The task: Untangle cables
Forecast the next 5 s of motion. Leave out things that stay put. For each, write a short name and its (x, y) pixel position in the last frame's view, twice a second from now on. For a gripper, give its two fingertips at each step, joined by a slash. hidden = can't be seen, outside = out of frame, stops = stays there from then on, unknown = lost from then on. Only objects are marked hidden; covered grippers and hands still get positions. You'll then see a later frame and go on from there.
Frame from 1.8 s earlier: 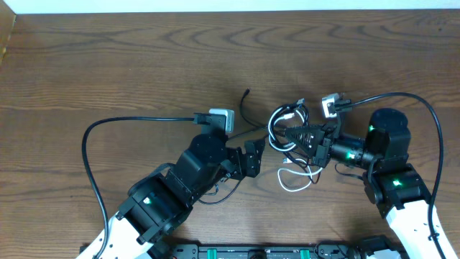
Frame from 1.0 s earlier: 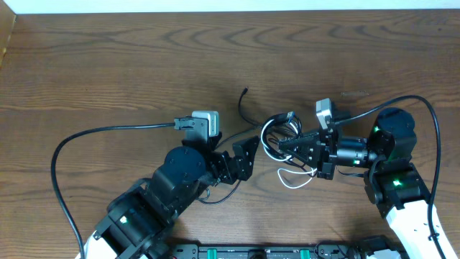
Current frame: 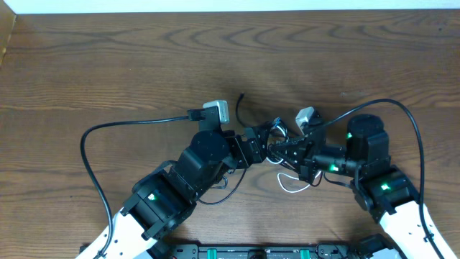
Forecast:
robot's left gripper: (235, 131)/(269, 127) (236, 133)/(269, 126) (237, 134)/(269, 125) (240, 136)/(272, 127) (239, 139)/(271, 130) (239, 140)/(271, 131) (241, 132)/(273, 123) (233, 132)/(265, 122) (230, 139)/(263, 128) (232, 140)/(265, 130) (232, 133)/(263, 122)

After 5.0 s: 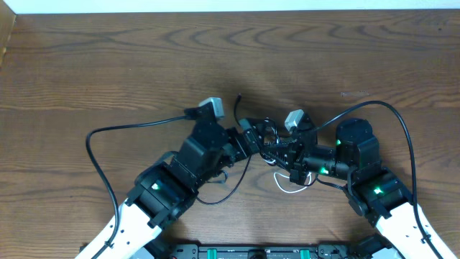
robot's left gripper: (232, 133)/(263, 122) (228, 135)/(258, 123) (231, 142)/(262, 131) (227, 135)/(256, 124) (226, 134)/(255, 123) (227, 135)/(255, 124) (233, 139)/(261, 129) (242, 140)/(270, 131) (240, 137)/(268, 128) stops

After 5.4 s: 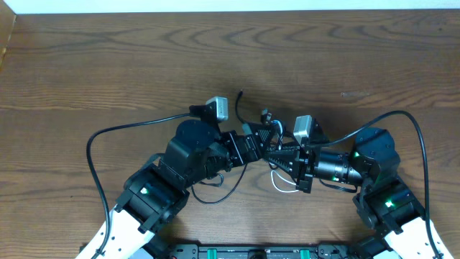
black cable: (261, 145) (262, 145) (264, 147) (262, 151) (262, 153) stops
white cable: (280, 155) (280, 155) (283, 156) (279, 161) (278, 164) (279, 166) stops
robot's left gripper: (246, 137)/(274, 130) (248, 137)/(278, 133) (240, 133)/(271, 141) (215, 137)/(251, 146) (218, 137)/(254, 150) (227, 138)/(260, 156) (236, 132)/(267, 151) (237, 131)/(269, 150) (243, 129)/(274, 148) (259, 136)/(285, 159) (253, 138)/(281, 160)
robot's right gripper: (262, 154)/(262, 154) (262, 153)/(262, 153) (272, 148)/(272, 148) (270, 165)/(270, 165) (270, 176)/(270, 176) stops

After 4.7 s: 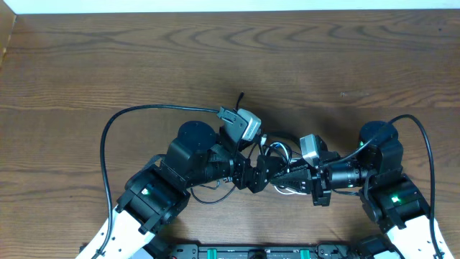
white cable: (282, 168) (281, 168) (280, 169) (280, 171) (280, 172) (282, 176) (281, 180) stops
robot's left gripper: (261, 138)/(286, 162) (240, 135)/(271, 155) (224, 128)/(259, 147) (234, 136)/(265, 162) (242, 138)/(271, 167) (236, 129)/(266, 153) (239, 124)/(270, 147) (247, 130)/(275, 154) (251, 135)/(277, 161) (252, 132)/(278, 158) (260, 138)/(284, 165)
robot's right gripper: (271, 179)/(271, 179) (271, 179)/(271, 179) (271, 180)/(271, 180) (272, 190)/(272, 190) (273, 191)/(273, 191) (273, 191)/(273, 191) (271, 197)/(271, 197) (271, 196)/(271, 196) (270, 193)/(270, 193) stops

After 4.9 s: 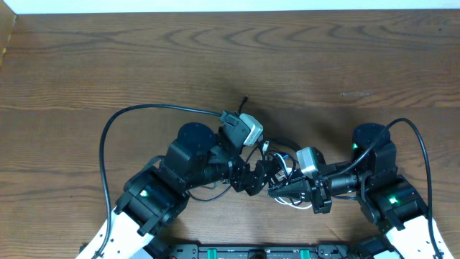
white cable: (285, 180) (285, 180) (283, 175) (279, 178) (279, 183) (279, 188) (280, 191) (281, 189) (281, 186) (282, 183) (285, 181)
robot's left gripper: (259, 137)/(283, 164) (261, 139)/(285, 165) (248, 139)/(274, 164) (219, 129)/(251, 149) (221, 126)/(253, 147) (243, 137)/(268, 161) (254, 142)/(276, 168) (262, 143)/(282, 169) (245, 138)/(268, 158) (237, 134)/(262, 152) (227, 132)/(256, 148)
robot's right gripper: (269, 192)/(269, 192) (269, 192)/(269, 192) (268, 178)/(268, 178) (269, 191)/(269, 191) (271, 210)/(271, 210) (267, 207)/(267, 207) (267, 207)/(267, 207) (267, 208)/(267, 208) (261, 188)/(261, 188) (261, 173)/(261, 173) (265, 157)/(265, 157)

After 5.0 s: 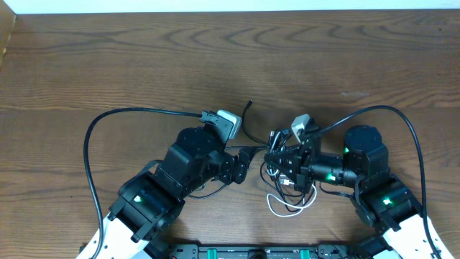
black cable: (270, 165) (273, 164) (275, 162) (276, 160) (277, 157) (276, 156) (275, 156) (274, 156) (274, 156) (271, 154) (265, 151)
white cable: (285, 181) (287, 178) (288, 177) (288, 175) (287, 171) (285, 170) (284, 170) (284, 170) (283, 170) (280, 168) (275, 163)
robot's left gripper: (227, 132)/(256, 148) (223, 132)/(254, 148) (221, 134)/(254, 150) (233, 139)/(265, 159) (237, 134)/(267, 163) (253, 126)/(276, 163) (262, 124)/(282, 162) (269, 129)/(280, 149) (273, 136)/(276, 142) (273, 136)/(273, 138) (258, 126)/(259, 127)
robot's right gripper: (265, 157)/(265, 157) (271, 147)/(271, 147) (275, 136)/(275, 136) (280, 122)/(280, 122) (281, 116)/(281, 116) (277, 117)/(277, 117) (274, 120)/(274, 120) (273, 122)/(273, 122) (273, 122)/(273, 122) (271, 121)/(273, 125) (272, 116)/(278, 125)

